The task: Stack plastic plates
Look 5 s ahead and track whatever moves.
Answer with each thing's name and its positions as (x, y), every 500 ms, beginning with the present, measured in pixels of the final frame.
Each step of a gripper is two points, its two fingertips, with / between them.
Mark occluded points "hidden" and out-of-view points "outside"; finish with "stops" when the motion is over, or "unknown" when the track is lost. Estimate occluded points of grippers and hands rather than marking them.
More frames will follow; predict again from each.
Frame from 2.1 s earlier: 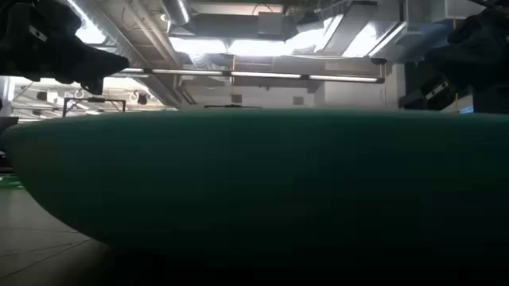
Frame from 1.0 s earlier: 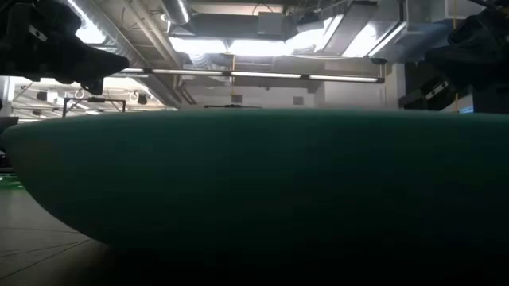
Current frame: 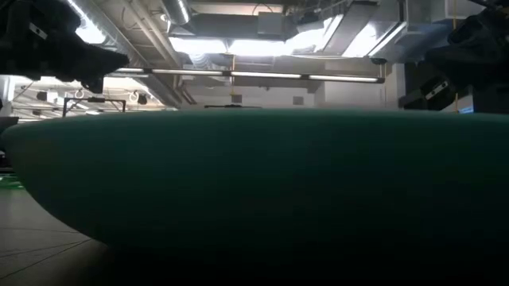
left gripper: (129, 60)/(100, 93) (126, 32)/(101, 79) (128, 14)/(105, 70) (163, 14)/(128, 61) (213, 24)/(171, 55) (236, 43)/(206, 70) (260, 62)/(242, 84) (274, 85)/(266, 101) (252, 126)/(244, 132) (234, 152)/(227, 161) (231, 154)/(227, 161)
right gripper: (417, 59)/(401, 103) (416, 58)/(401, 103) (415, 52)/(405, 95) (412, 29)/(418, 68) (394, 25)/(403, 60) (390, 20)/(390, 48) (386, 15)/(376, 37) (381, 12)/(365, 29) (376, 17)/(362, 32) (374, 20)/(362, 35) (373, 21)/(361, 36)

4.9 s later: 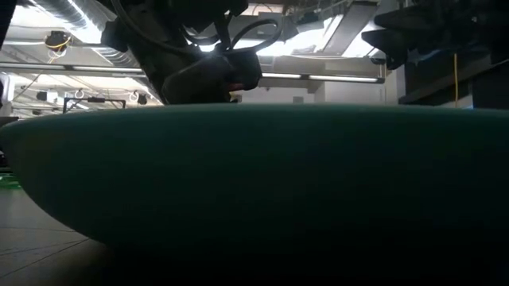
teal plastic plate: (273, 188) (266, 165) (266, 165) (264, 138) (299, 121) (283, 129) (273, 142) (263, 155) (261, 166) stops
left gripper: (231, 155)/(227, 161) (232, 151)/(228, 159) (232, 143)/(228, 151) (238, 123)/(234, 130) (249, 88)/(246, 95) (241, 86)/(238, 92) (225, 86)/(221, 93) (209, 86)/(204, 94) (195, 72)/(191, 83) (162, 34)/(134, 73) (142, 21)/(97, 78)
right gripper: (374, 21)/(361, 36) (371, 23)/(360, 38) (371, 23)/(360, 38) outside (372, 21)/(360, 35) (370, 22)/(359, 37) (370, 19)/(359, 34) (369, 17)/(358, 31) (356, 24)/(346, 39) (348, 41)/(338, 56) (402, 87)/(400, 96)

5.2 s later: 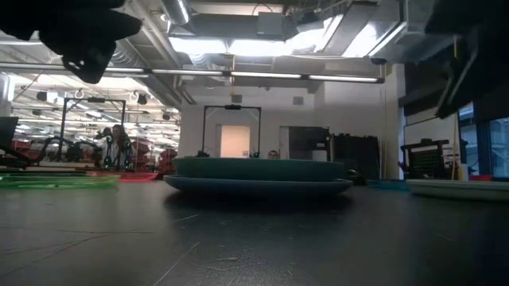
pink plastic plate: hidden hidden hidden hidden hidden (493, 186) (416, 115) (336, 86) (284, 125) (280, 147) (283, 152)
left gripper: (142, 25)/(95, 83) (144, 23)/(96, 83) (144, 24)/(96, 84) (151, 29)/(100, 85) (160, 35)/(107, 87) (161, 38)/(108, 88) (159, 36)/(108, 88) (157, 35)/(107, 88) (157, 35)/(107, 88) (162, 38)/(110, 91) (172, 46)/(116, 96)
right gripper: (437, 112)/(441, 118) outside outside outside outside outside outside (383, 60)/(381, 68) (294, 113)/(291, 120) (306, 132)/(307, 138) (366, 130)/(373, 132)

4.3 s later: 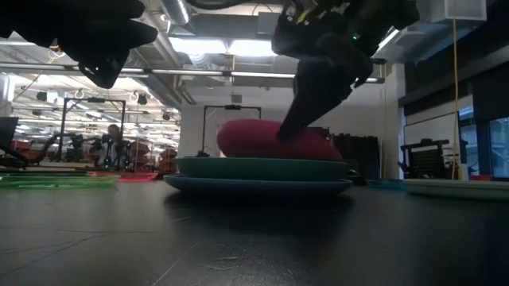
pink plastic plate: (279, 145) (282, 150) (285, 155) (288, 160) (289, 161) hidden hidden hidden hidden hidden hidden
pale gray-green plate: (463, 189) (463, 189) (463, 189) (463, 189) (463, 189) (460, 188) (449, 184) (384, 137) (314, 106) (290, 135) hidden
left gripper: (157, 34)/(107, 88) (168, 43)/(114, 94) (179, 51)/(120, 100) (189, 60)/(126, 106) (194, 64)/(131, 107) (197, 67)/(133, 107) (194, 63)/(132, 106) (195, 64)/(133, 106) (196, 64)/(134, 106) (195, 64)/(132, 107) (188, 60)/(126, 98)
right gripper: (282, 133)/(280, 140) (342, 131)/(346, 134) (402, 129)/(413, 129) (462, 127)/(480, 123) (471, 173)/(480, 180) (466, 184)/(464, 200) (447, 184)/(445, 196) (386, 113)/(383, 120) (321, 79)/(320, 85) (294, 120)/(293, 126) (273, 101)/(272, 108)

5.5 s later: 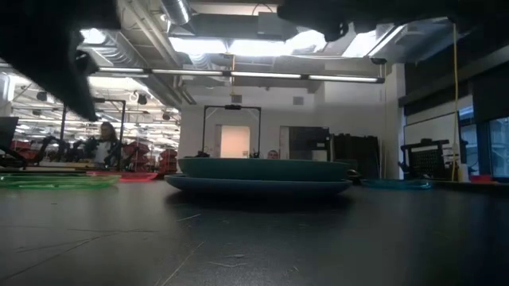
translucent green plate: (56, 182) (56, 182) (56, 182) (65, 180) (109, 149) (167, 114) (213, 110) (231, 129) (250, 149) (261, 160) hidden
left gripper: (97, 68)/(95, 121) (60, 170)/(49, 177) (61, 181)/(51, 190) (66, 182)/(60, 188) (105, 130)/(101, 135) (160, 88)/(157, 93) (204, 85)/(201, 90) (222, 114)/(218, 118) (240, 143)/(235, 146) (251, 160)/(246, 163) outside
right gripper: (278, 11)/(329, 41) (275, 13)/(328, 41) (278, 29)/(330, 52) (278, 32)/(332, 52) (278, 32)/(332, 52) (277, 29)/(332, 52) outside outside outside outside outside

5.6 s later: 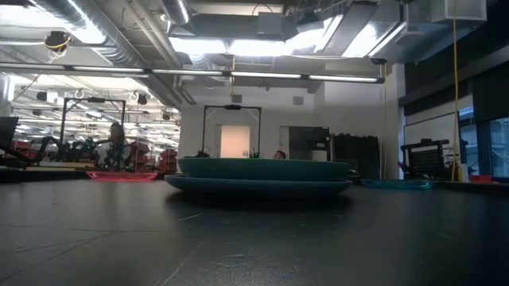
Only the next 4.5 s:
translucent orange plate: hidden hidden hidden hidden hidden (8, 180) (75, 143) (159, 98) (223, 115) (244, 136)
left gripper: outside outside outside outside outside outside outside (113, 80)/(107, 86) (194, 103)/(189, 108) (223, 125)/(218, 129)

